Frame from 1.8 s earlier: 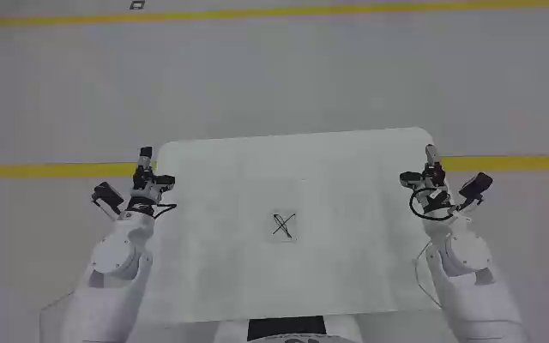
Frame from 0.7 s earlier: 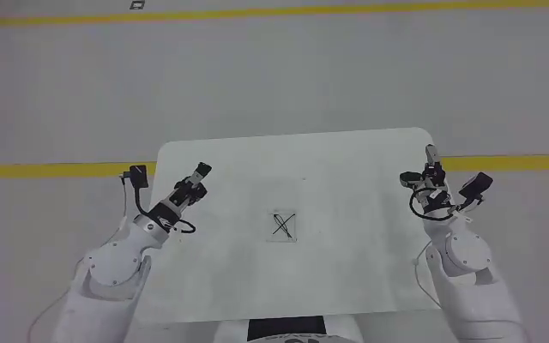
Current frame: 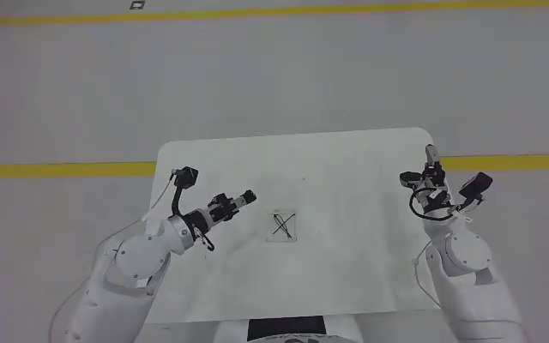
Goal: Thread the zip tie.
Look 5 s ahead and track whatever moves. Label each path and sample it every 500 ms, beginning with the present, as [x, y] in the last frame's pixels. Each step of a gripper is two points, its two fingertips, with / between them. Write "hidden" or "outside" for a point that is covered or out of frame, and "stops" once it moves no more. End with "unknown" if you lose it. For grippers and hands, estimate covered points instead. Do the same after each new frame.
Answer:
robot's left gripper: [226, 204]/[252, 196] [234, 202]/[270, 202] [240, 208]/[280, 213] [241, 208]/[285, 222] [241, 208]/[285, 222] [249, 210]/[291, 233] [249, 208]/[292, 228] [251, 217]/[295, 230] [252, 217]/[296, 231] [251, 221]/[296, 236] [257, 220]/[302, 235]

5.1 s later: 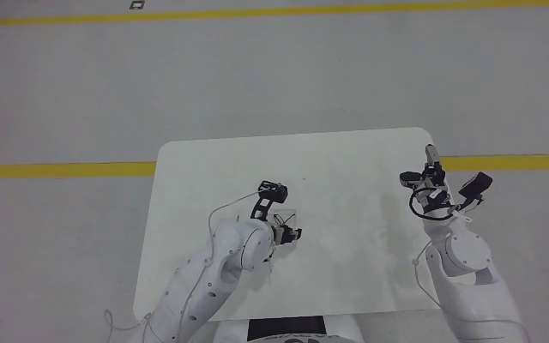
robot's left gripper: [258, 221]/[300, 234] [276, 225]/[287, 228] [276, 224]/[285, 227] [280, 222]/[288, 224] [281, 220]/[289, 223] [282, 221]/[287, 222] [285, 220]/[285, 220] [281, 223]/[281, 223] [273, 227]/[274, 227] stops

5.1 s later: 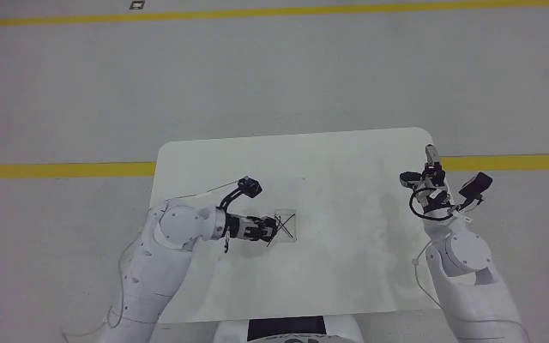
black zip tie: [274, 231] [274, 228] [269, 222] [261, 221] [254, 220] [248, 215] [243, 209] stops
robot's left gripper: [275, 231]/[275, 231] [274, 227]/[274, 227] [269, 220]/[269, 220] [259, 220]/[259, 220] [254, 218]/[254, 218] [248, 209]/[248, 209] [243, 207]/[243, 207] stops
robot's right gripper: [432, 144]/[407, 174] [432, 144]/[407, 174] [432, 144]/[407, 174] [432, 144]/[407, 174] [432, 144]/[407, 174] [432, 144]/[407, 174] [432, 144]/[407, 174] [432, 144]/[407, 174] [365, 145]/[364, 173] [339, 158]/[349, 181] [299, 156]/[313, 179]

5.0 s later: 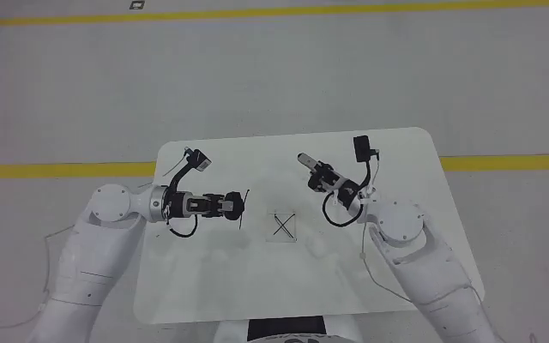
robot's right gripper: [299, 156]/[313, 179] [292, 155]/[306, 179] [292, 155]/[306, 179] [292, 155]/[306, 179] [270, 152]/[280, 180] [261, 159]/[269, 187] [257, 166]/[262, 196] [254, 173]/[258, 200] [252, 184]/[253, 187] stops

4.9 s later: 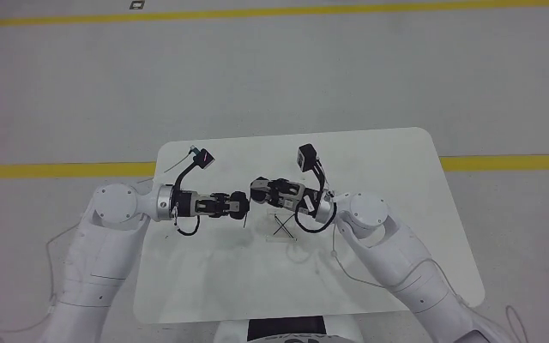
black zip tie: [248, 208] [252, 202] [258, 192] [263, 180] [262, 170] [260, 165] [259, 163] [254, 161] [250, 162] [252, 163] [256, 165]
robot's left gripper: [248, 207]/[248, 207] [248, 207]/[248, 207] [241, 204]/[245, 210] [238, 192]/[240, 193] [247, 183]/[241, 175] [251, 178]/[236, 163] [253, 175]/[232, 158] [260, 177]/[243, 160] [262, 177]/[244, 159] [260, 175]/[242, 157] [261, 170]/[251, 159]
robot's right gripper: [250, 185]/[250, 187] [250, 185]/[250, 185] [266, 169]/[266, 169] [272, 160]/[272, 160] [272, 152]/[272, 153] [273, 149]/[273, 149] [272, 148]/[272, 148] [268, 147]/[268, 148] [264, 148]/[263, 148] [264, 150]/[264, 151] [268, 153]/[268, 153]

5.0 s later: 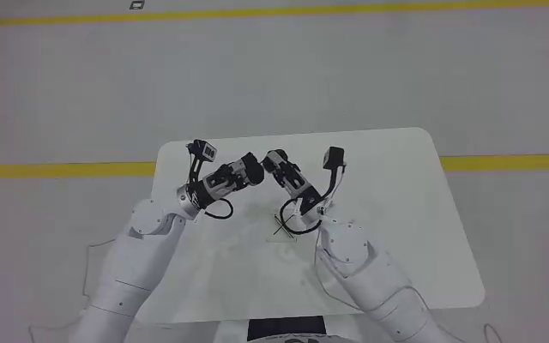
black zip tie: [256, 165] [256, 165] [256, 165] [256, 165] [256, 166] [256, 166] [256, 166] [255, 166] [252, 171] [250, 177] [247, 180]
robot's left gripper: [261, 170]/[251, 159] [260, 169]/[251, 158] [260, 169]/[250, 158] [260, 168]/[251, 158] [260, 168]/[252, 158] [259, 166]/[252, 157] [259, 166]/[254, 159] [259, 165]/[258, 165] [259, 166]/[259, 166] [253, 176]/[253, 176] [243, 196]/[243, 196]
robot's right gripper: [268, 153]/[268, 153] [269, 154]/[269, 155] [269, 156]/[269, 156] [268, 157]/[268, 157] [266, 157]/[266, 157] [266, 158]/[266, 158] [266, 157]/[266, 157] [267, 156]/[267, 156] [268, 154]/[269, 155] [276, 154]/[279, 166] [263, 172]/[266, 183]

